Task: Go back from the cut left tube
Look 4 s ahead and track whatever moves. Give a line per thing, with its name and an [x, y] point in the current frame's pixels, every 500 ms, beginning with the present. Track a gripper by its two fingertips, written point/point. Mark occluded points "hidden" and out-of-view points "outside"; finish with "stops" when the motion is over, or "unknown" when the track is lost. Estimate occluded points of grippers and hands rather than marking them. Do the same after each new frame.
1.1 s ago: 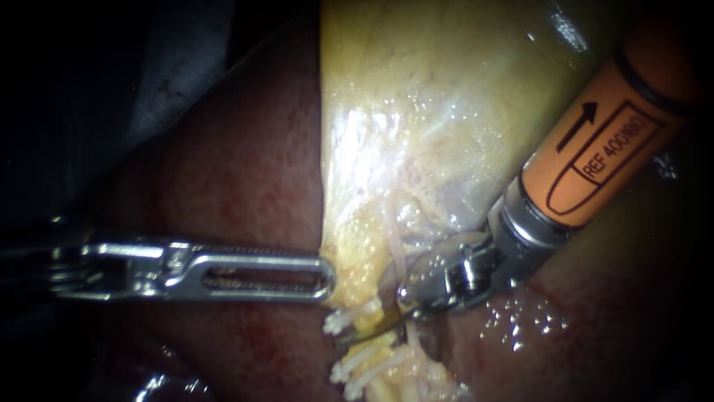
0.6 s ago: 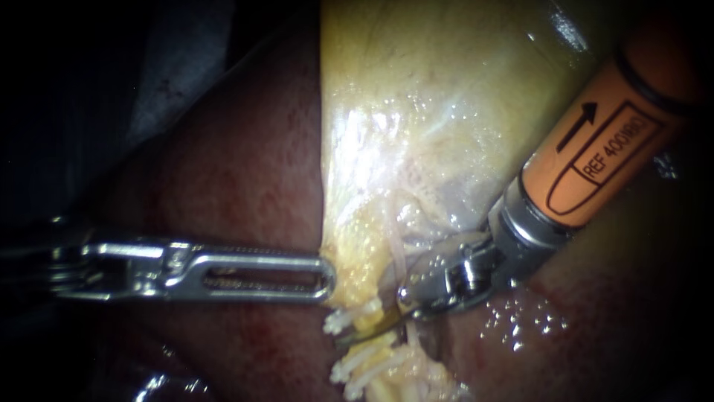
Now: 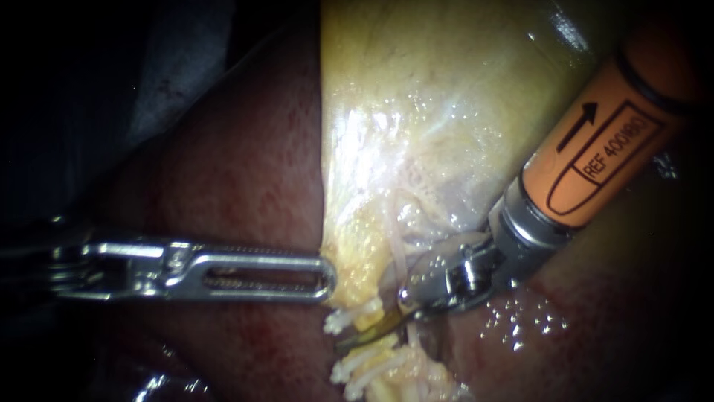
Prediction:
yellow tube with white clip: [356, 297] [356, 297] [355, 296] [352, 288] [350, 279] [351, 275] [353, 272] [360, 271] [367, 271]
left gripper: [334, 275]/[334, 284] [334, 275]/[334, 284] [333, 273]/[333, 282] [329, 264]/[329, 273] [326, 253]/[325, 262] [328, 249]/[327, 258] [331, 245]/[330, 254] [340, 243]/[339, 252] [349, 241]/[348, 250]
right scissors gripper: [336, 342]/[338, 348] [335, 338]/[341, 362] [335, 338]/[341, 362] [335, 336]/[342, 362] [344, 326]/[353, 357] [363, 305]/[379, 345] [388, 284]/[409, 331] [430, 257]/[455, 309] [472, 231]/[501, 287]

